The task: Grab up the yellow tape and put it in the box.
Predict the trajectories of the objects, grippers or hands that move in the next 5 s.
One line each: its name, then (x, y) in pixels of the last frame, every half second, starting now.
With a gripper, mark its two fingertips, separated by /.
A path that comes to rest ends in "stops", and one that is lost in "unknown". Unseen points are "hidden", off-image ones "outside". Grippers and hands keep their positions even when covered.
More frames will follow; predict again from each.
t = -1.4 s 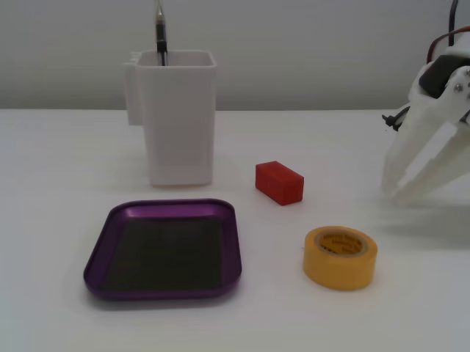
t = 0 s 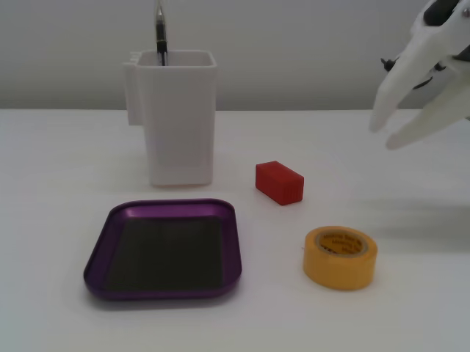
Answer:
yellow tape roll: (340, 257) (340, 257) (340, 257) (340, 257) (339, 243) (225, 151) (174, 187) (151, 252) stops
white robot gripper: (374, 131)/(389, 146) (338, 166)/(380, 175) (345, 214)/(399, 213) (345, 254)/(398, 251) (347, 245)/(380, 246) (234, 157)/(257, 174) (184, 193)/(208, 208) (163, 251)/(193, 260) (141, 125)/(198, 138) outside (370, 160)/(411, 173)

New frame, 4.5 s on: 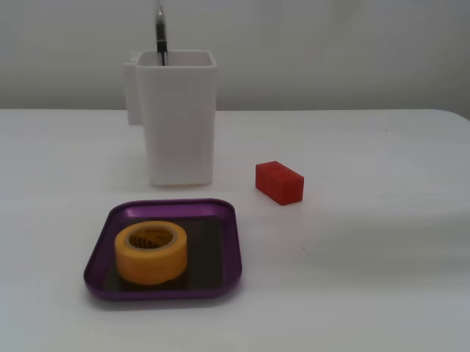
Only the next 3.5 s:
white robot gripper: outside (370, 160)/(411, 173) (383, 179)/(412, 190) (396, 198)/(412, 207) (403, 209)/(413, 218) stops

